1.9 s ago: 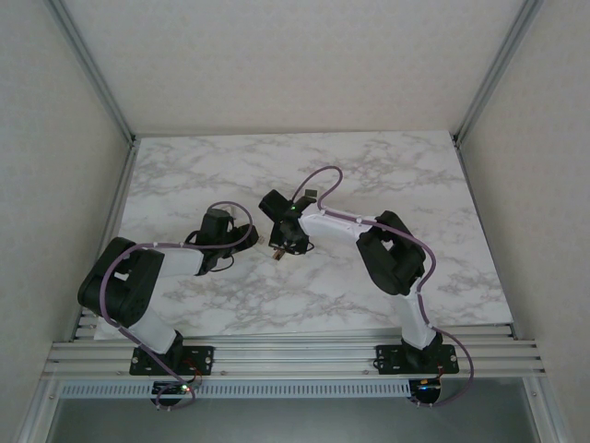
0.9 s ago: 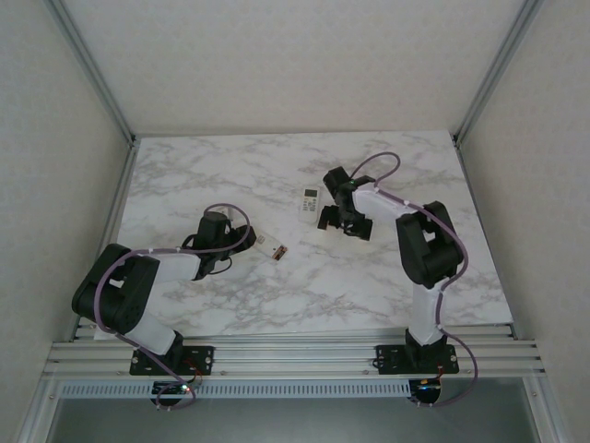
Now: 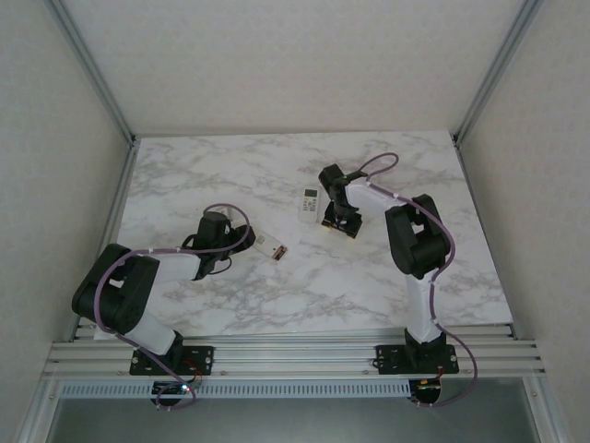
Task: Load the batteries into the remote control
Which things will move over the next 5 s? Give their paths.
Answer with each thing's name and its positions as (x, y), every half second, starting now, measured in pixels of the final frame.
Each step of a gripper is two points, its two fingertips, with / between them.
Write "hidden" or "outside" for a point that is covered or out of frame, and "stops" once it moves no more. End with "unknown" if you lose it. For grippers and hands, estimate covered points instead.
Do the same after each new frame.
white battery cover: (338, 232) (321, 263) (301, 269) hidden hidden hidden hidden hidden hidden hidden hidden
robot's left gripper: (238, 237)/(250, 232) (237, 235)/(249, 231) (235, 232)/(247, 227) (233, 232)/(245, 228) (230, 232)/(242, 228) (229, 232)/(241, 227) (228, 231)/(240, 227) (226, 231)/(239, 227) stops
robot's right gripper: (333, 228)/(347, 235) (319, 259)/(328, 271) (290, 241)/(307, 260) (300, 274)/(316, 246) (306, 281)/(300, 253) (299, 282)/(291, 258) (299, 281)/(292, 265) (289, 274)/(291, 259) (272, 254)/(281, 242) (272, 256)/(283, 245) (266, 256)/(284, 242)

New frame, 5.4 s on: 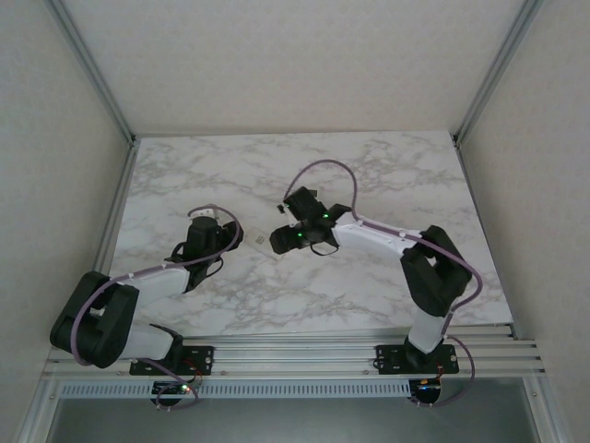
white remote control: (269, 245) (269, 245) (268, 245) (267, 245) (265, 245) (265, 245) (265, 245) hidden hidden hidden (238, 226)
robot's left gripper: (223, 230)/(236, 226) (225, 234)/(238, 230) (225, 234)/(238, 230) (226, 234)/(238, 230) (236, 238)/(247, 234) (241, 236)/(252, 232) (219, 228)/(236, 221) (203, 231)/(218, 219) (217, 241)/(226, 229) (230, 231)/(231, 229) (225, 210)/(227, 209)
robot's right gripper: (277, 244)/(296, 237) (278, 245)/(295, 248) (274, 251)/(287, 252) (277, 256)/(289, 256) (272, 252)/(283, 252) (265, 254)/(289, 251) (260, 259)/(280, 236) (262, 256)/(274, 239) (255, 249)/(266, 239) (236, 248)/(248, 240) (242, 234)/(268, 224)

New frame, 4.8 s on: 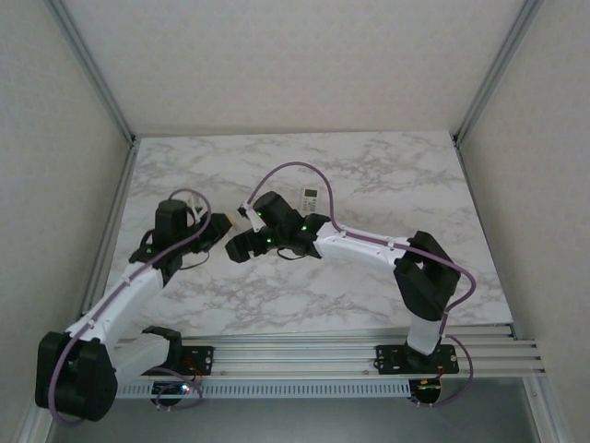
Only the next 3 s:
white remote control: (236, 233) (245, 220) (255, 214) (265, 209) (270, 209) stops
robot's left gripper: (228, 223)/(230, 222) (241, 206)/(244, 206) (260, 196)/(263, 197) (266, 198)/(273, 199) (258, 195)/(284, 194) (175, 212)/(209, 198) (133, 237)/(164, 219)
robot's right gripper: (230, 249)/(254, 236) (292, 228)/(319, 225) (341, 232)/(368, 234) (362, 242)/(390, 247) (386, 226)/(419, 238) (400, 215)/(430, 223) (391, 211)/(421, 216)

